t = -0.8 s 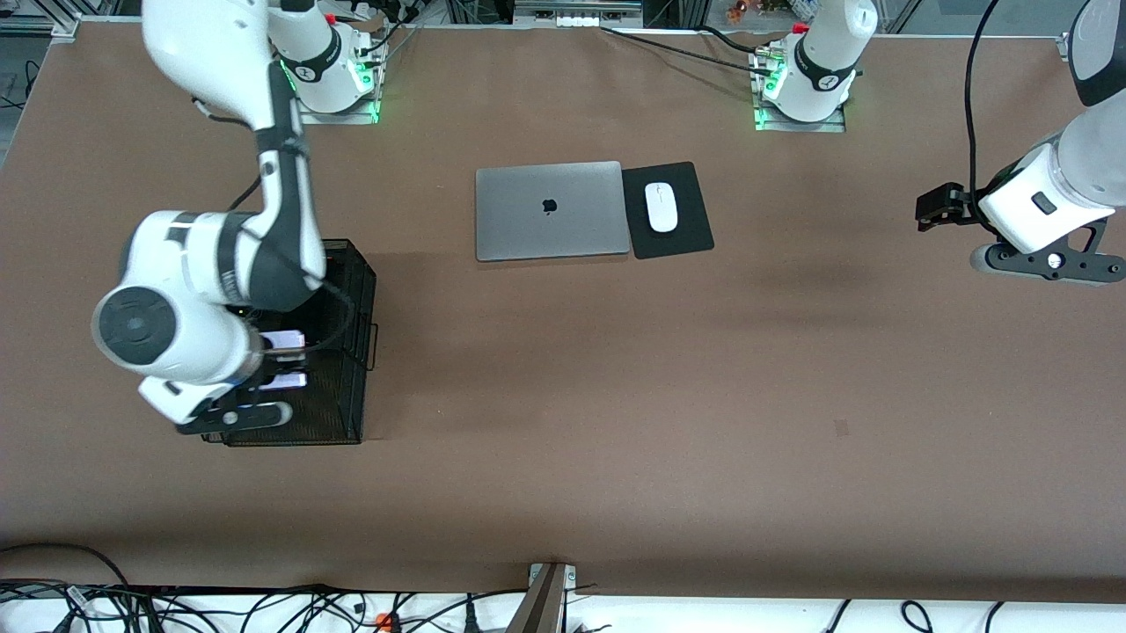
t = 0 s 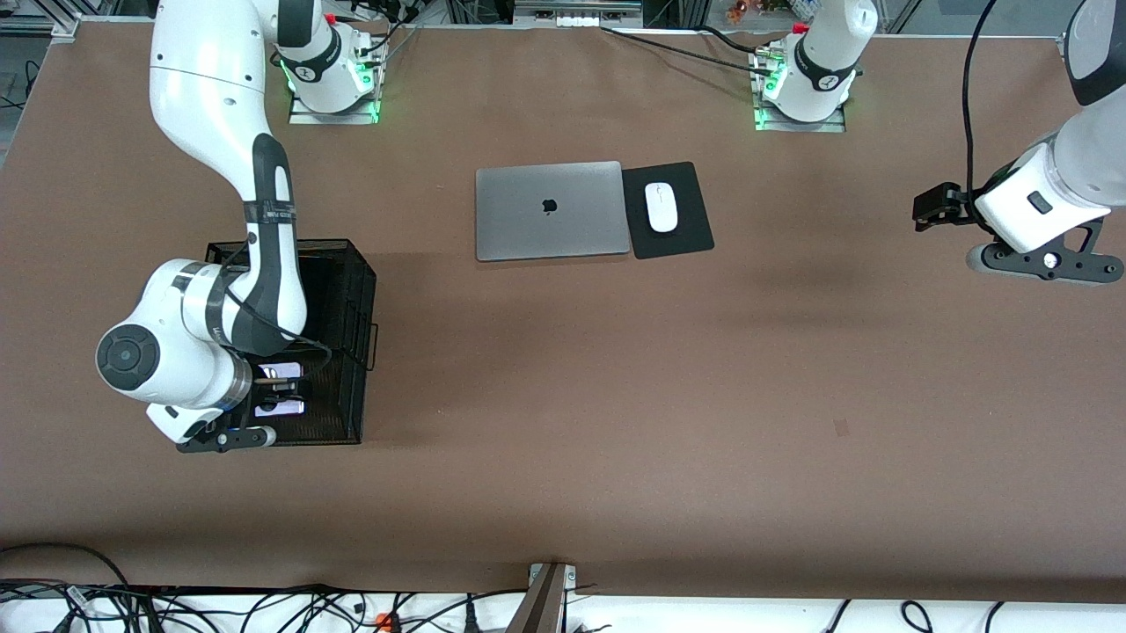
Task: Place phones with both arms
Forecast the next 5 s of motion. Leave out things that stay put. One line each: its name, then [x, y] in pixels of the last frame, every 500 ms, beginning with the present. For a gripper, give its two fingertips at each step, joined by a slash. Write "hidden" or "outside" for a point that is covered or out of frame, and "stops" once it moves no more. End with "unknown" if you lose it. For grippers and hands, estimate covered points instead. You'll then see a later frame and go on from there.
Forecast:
robot's right gripper: [258, 400]/[302, 396] [254, 391]/[297, 390] [248, 392]/[297, 390] [201, 331]/[255, 329] [166, 241]/[232, 238] [180, 235]/[248, 233] [192, 260]/[256, 256] [175, 257]/[240, 250] [161, 253]/[224, 248] [158, 261]/[220, 257] [137, 262]/[199, 260]

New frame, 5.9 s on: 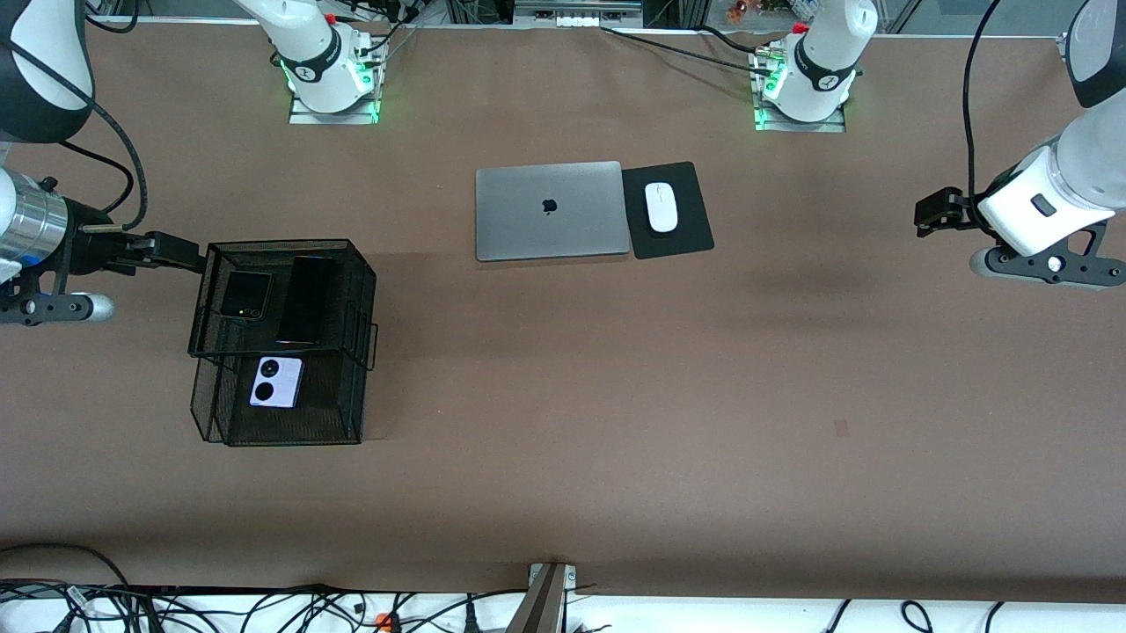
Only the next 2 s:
robot's right gripper: [137, 269]/[200, 267] [124, 280]/[187, 280] [111, 276]/[176, 277] [118, 270]/[185, 274] [134, 272]/[199, 276]

